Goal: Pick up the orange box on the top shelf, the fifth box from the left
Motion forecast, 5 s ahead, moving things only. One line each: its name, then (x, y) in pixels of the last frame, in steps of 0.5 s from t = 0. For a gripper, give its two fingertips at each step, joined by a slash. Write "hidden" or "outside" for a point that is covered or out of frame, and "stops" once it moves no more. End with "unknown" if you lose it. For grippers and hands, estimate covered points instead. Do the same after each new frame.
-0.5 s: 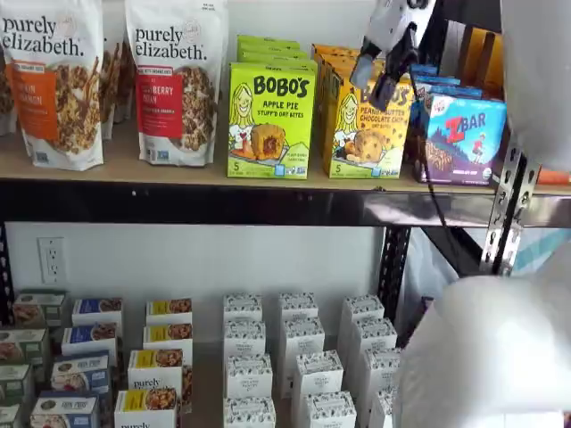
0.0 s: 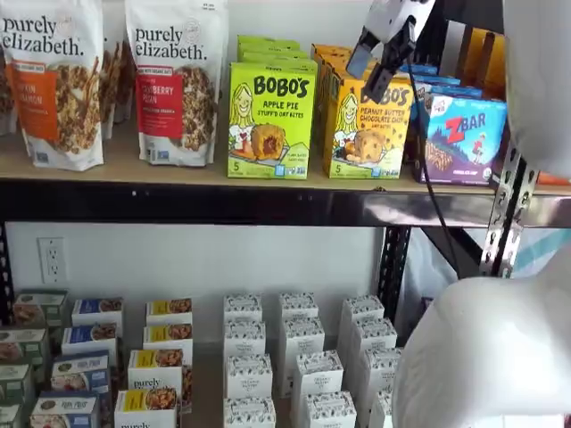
robot gripper: (353, 74)/(372, 98) (357, 68)/(374, 94) (362, 62)/(375, 91) (365, 59)/(377, 88) (368, 59)/(379, 90) (368, 67)/(380, 97) (368, 74)/(381, 104) (366, 77)/(379, 108) (363, 77)/(375, 112) (361, 76)/(373, 114) (361, 78)/(370, 117)

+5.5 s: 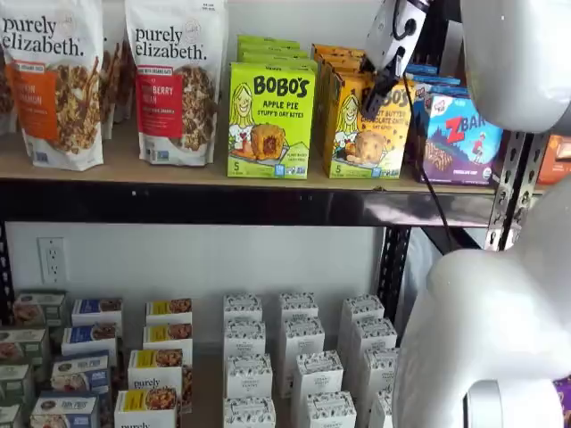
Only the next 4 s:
orange Bobo's peanut butter box: (368, 126) (368, 126) (368, 126) (368, 126) (369, 125) (369, 124) (370, 122) (376, 114) (381, 108)
robot gripper: (360, 93)/(368, 116) (360, 95)/(368, 116) (360, 95)/(368, 117) (359, 95)/(367, 117) (359, 94)/(367, 116) (359, 92)/(367, 114) (359, 91)/(367, 113) (365, 81)/(373, 102) (369, 73)/(377, 95)

